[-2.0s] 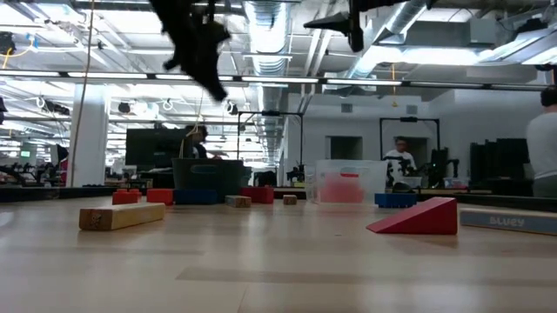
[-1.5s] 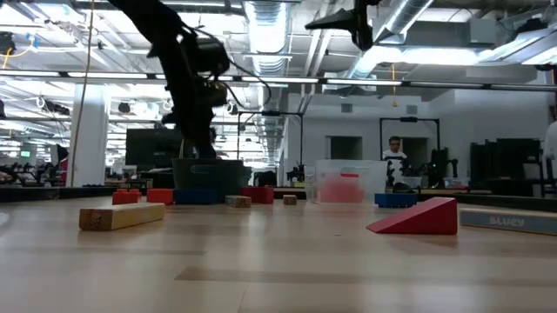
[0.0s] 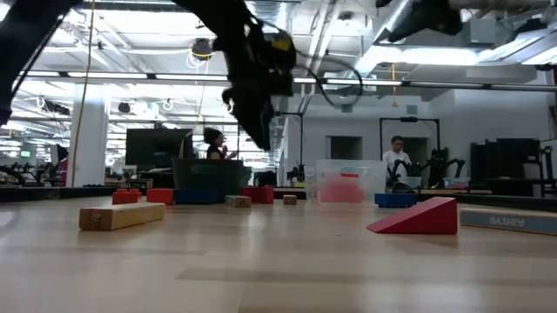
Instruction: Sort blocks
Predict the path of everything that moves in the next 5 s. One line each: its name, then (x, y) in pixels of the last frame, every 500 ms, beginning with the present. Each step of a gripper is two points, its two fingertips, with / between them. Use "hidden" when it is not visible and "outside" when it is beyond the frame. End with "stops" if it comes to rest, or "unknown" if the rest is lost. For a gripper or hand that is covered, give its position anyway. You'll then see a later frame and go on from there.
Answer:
dark red block: (257, 195) (257, 195) (256, 195) (260, 187) (262, 145) (156, 65) (7, 16) hidden hidden hidden hidden
robot's left gripper: (267, 150)/(262, 148) (266, 173)/(260, 176) (267, 186)/(261, 189) (261, 196)/(259, 197) (284, 146)/(284, 146) (180, 61)/(178, 59) outside outside outside (22, 85)/(25, 72) (118, 158)/(115, 154)
robot's right gripper: (376, 11)/(388, 40) outside/(412, 30) outside/(408, 27) outside/(407, 25) outside/(419, 23) (396, 3)/(407, 28) (355, 7)/(365, 29) (346, 5)/(355, 30) (346, 5)/(355, 30) outside/(348, 24) outside/(351, 23)

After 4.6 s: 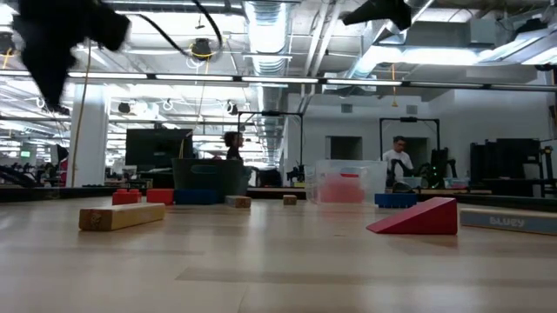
red toy brick: (126, 197) (126, 197) (126, 197) (128, 197) (198, 115) (235, 71) hidden hidden hidden hidden hidden
robot's left gripper: (55, 106)/(57, 98) (121, 168)/(116, 165) (130, 189)/(118, 193) (124, 204)/(118, 206) (170, 142)/(173, 135) (267, 21)/(269, 4) outside outside stops
robot's right gripper: outside/(345, 22) outside/(351, 21) outside/(355, 24) outside/(355, 25) (364, 27)/(375, 51) outside/(316, 8) outside outside outside outside outside

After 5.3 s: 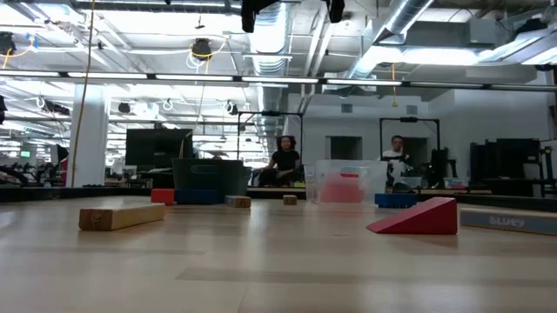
red toy brick: hidden hidden hidden hidden hidden (297, 5) (341, 137) (347, 165) (350, 193) stops
robot's left gripper: outside outside outside outside outside (292, 35)/(300, 4) (219, 95)/(230, 71) (161, 116)/(168, 104) (136, 171)/(167, 164) (155, 201)/(189, 194) (151, 200)/(185, 196)
robot's right gripper: outside outside outside outside outside outside/(290, 3) (327, 132)/(331, 135) (332, 157)/(344, 164) (338, 87)/(349, 98) (339, 62)/(347, 75) (340, 60)/(348, 74)

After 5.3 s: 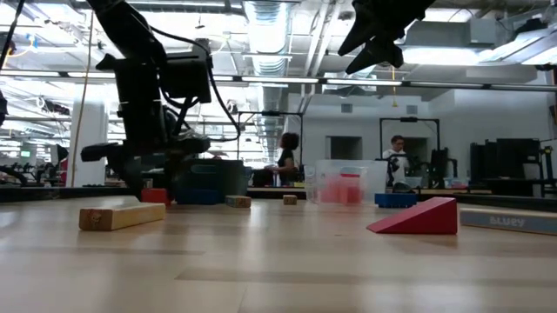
red toy brick: (156, 197) (169, 177) (253, 74) (278, 19) (278, 5) (278, 5) (278, 11) (312, 66) (341, 118) (348, 153) (343, 177)
robot's left gripper: (146, 201)/(172, 199) (165, 183)/(179, 181) (266, 73)/(270, 56) (286, 22)/(286, 5) (286, 7)/outside (286, 8)/outside (284, 23)/(287, 4) (257, 68)/(267, 40) (192, 111)/(209, 90) (198, 125)/(215, 108) (191, 128)/(205, 112)
robot's right gripper: (339, 56)/(347, 71) (340, 54)/(348, 69) (329, 7)/(326, 26) outside outside/(274, 5) outside/(270, 4) outside/(268, 1) (283, 30)/(285, 41) (329, 115)/(334, 119) (329, 152)/(335, 155) (322, 173)/(329, 175)

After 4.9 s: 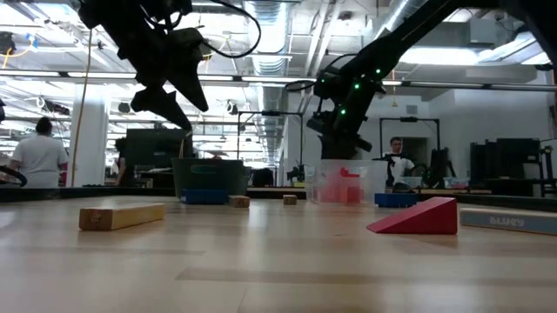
blue toy brick: (203, 197) (203, 197) (203, 197) (203, 197) (203, 197) (197, 197) (173, 197) (172, 196) (167, 196) (162, 195) (162, 184)
robot's left gripper: (192, 128)/(207, 112) (191, 131)/(204, 115) (196, 165)/(210, 156) (185, 166)/(213, 166) (195, 181)/(226, 173) (162, 184)/(191, 187) (135, 173)/(157, 180) (157, 182)/(188, 174) (151, 204)/(183, 200) (148, 199)/(179, 197) (158, 196)/(166, 197)
robot's right gripper: (323, 170)/(329, 172) (323, 154)/(335, 158) (323, 68)/(333, 78) (327, 39)/(336, 51) (325, 21)/(333, 36) (322, 17)/(331, 34) (320, 14)/(329, 31) (316, 17)/(326, 33) stops

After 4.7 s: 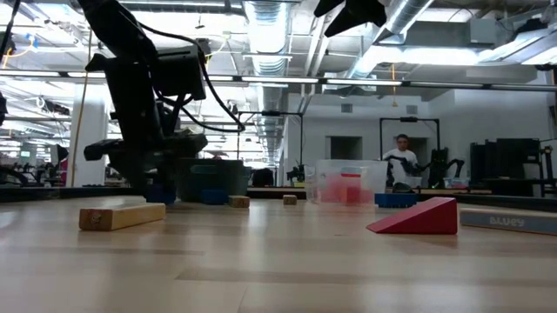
blue toy brick: (160, 195) (163, 177) (207, 138) (223, 167) hidden hidden hidden hidden hidden hidden hidden
long wooden block: (122, 217) (122, 217) (122, 217) (122, 217) (122, 217) (122, 217) (122, 217) (122, 217) (142, 188) (175, 141) (202, 103)
robot's left gripper: (151, 196)/(172, 195) (170, 182)/(176, 180) (206, 140)/(213, 135) (225, 170)/(232, 169) (220, 162)/(234, 160) (203, 127)/(206, 119) (125, 147)/(147, 135) (113, 203)/(156, 197) (108, 221)/(140, 220) (119, 198)/(127, 198) (234, 84)/(241, 76)
robot's right gripper: (317, 18)/(327, 35) (317, 21)/(328, 37) (315, 21)/(326, 36) (314, 18)/(326, 36) (315, 18)/(327, 36) (323, 33)/(334, 48) (323, 33)/(333, 48) (321, 21)/(330, 39) (321, 21)/(330, 38) (321, 21)/(330, 39) (359, 25)/(363, 41)

